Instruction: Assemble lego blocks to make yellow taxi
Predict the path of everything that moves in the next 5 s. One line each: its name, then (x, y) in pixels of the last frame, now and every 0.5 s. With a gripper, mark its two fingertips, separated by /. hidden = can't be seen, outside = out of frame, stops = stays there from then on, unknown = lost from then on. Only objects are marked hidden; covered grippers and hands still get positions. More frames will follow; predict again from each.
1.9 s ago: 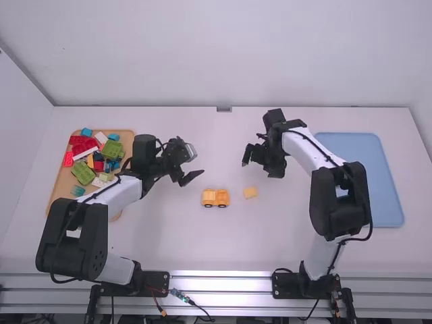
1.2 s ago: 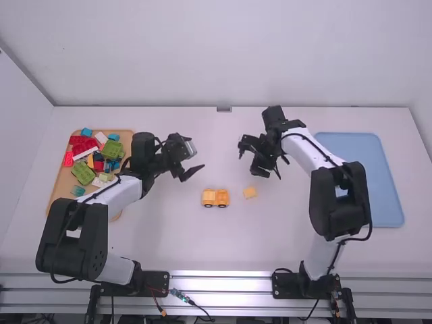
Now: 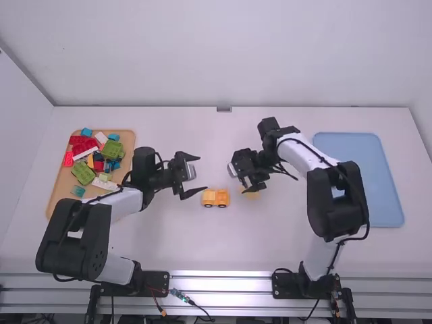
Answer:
robot's left gripper: (200, 158)/(206, 186) (198, 159)/(206, 186) (202, 170)/(206, 198) (208, 175)/(210, 202) (213, 177)/(213, 205) stops
robot's right gripper: (244, 192)/(231, 168) (246, 179)/(247, 152) (244, 196)/(245, 169) (247, 202)/(246, 176) (250, 205)/(247, 179) (252, 204)/(246, 183) (249, 200)/(245, 185) (248, 198)/(245, 183) (248, 199)/(245, 185) (249, 200)/(247, 190) (248, 197)/(246, 187)

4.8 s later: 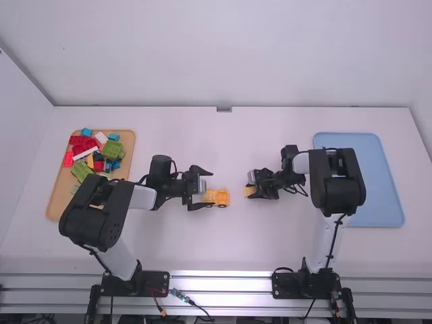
yellow lego block: (250, 192) (248, 192) (245, 192) (243, 192) (237, 191) (231, 192) (228, 193) (226, 192) (223, 193) stops
robot's left gripper: (213, 175)/(215, 202) (213, 175)/(215, 203) (211, 181)/(213, 206) (210, 186)/(212, 210) (213, 186)/(214, 210) (218, 187)/(217, 211) (219, 186)/(218, 207) (221, 189)/(220, 208) stops
robot's right gripper: (249, 196)/(247, 187) (248, 196)/(246, 189) (247, 198)/(246, 191) (241, 197)/(239, 189) (234, 195)/(233, 187) (229, 197)/(229, 190) (224, 195)/(224, 187) (224, 196)/(224, 188) (223, 198)/(223, 190) (222, 199)/(222, 192) (220, 200)/(219, 192)

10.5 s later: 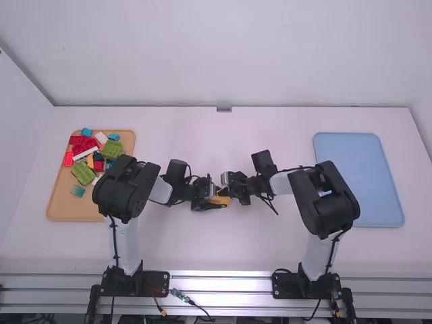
robot's left gripper: (222, 190)/(222, 205) (222, 191)/(222, 206) (222, 188)/(222, 203) (222, 186)/(222, 205) (221, 183)/(222, 208) (213, 184)/(217, 208) (206, 185)/(211, 206) (200, 175)/(208, 194) (152, 156)/(176, 167) (107, 149)/(134, 153) (78, 166)/(107, 160)
robot's right gripper: (219, 195)/(219, 195) (219, 196)/(219, 196) (234, 194)/(239, 167) (237, 191)/(243, 165) (237, 191)/(243, 165) (237, 191)/(243, 165) (237, 191)/(243, 165) (237, 191)/(243, 165) (237, 190)/(244, 164) (237, 188)/(244, 162) (237, 180)/(246, 155)

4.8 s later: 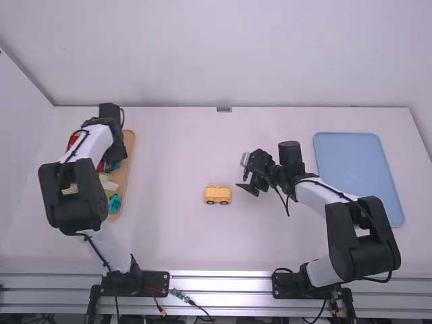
robot's left gripper: (84, 159)/(112, 157) (78, 164)/(104, 155) (78, 167)/(103, 157) (75, 161)/(101, 151) (80, 154)/(95, 149) (84, 160)/(95, 156) (83, 161)/(93, 157) (86, 163)/(95, 160) (86, 160)/(93, 158) (84, 167)/(94, 164) (85, 163)/(93, 160)

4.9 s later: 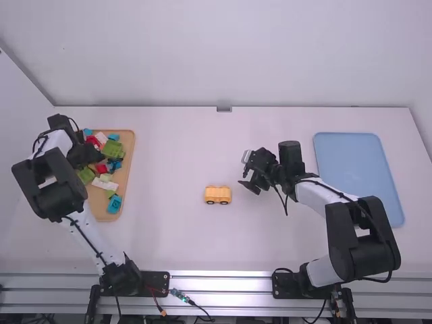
yellow curved lego block: (92, 163) hidden hidden hidden hidden hidden hidden hidden hidden (198, 162) (214, 166)
robot's left gripper: (85, 164)/(94, 161) (87, 164)/(94, 162) (89, 169)/(97, 167) (89, 168)/(97, 166) (91, 168)/(96, 166) (92, 167)/(97, 165) (91, 158)/(96, 156) (104, 149)/(109, 149) (164, 145)/(168, 148) (194, 158)/(196, 163) (208, 161)/(209, 166)
robot's right gripper: (239, 180)/(249, 155) (239, 180)/(249, 155) (239, 181)/(249, 156) (239, 181)/(249, 157) (239, 182)/(249, 157) (239, 181)/(249, 156) (238, 179)/(249, 155) (236, 169)/(250, 149) (228, 158)/(241, 142) (223, 167)/(230, 152) (220, 170)/(224, 158)

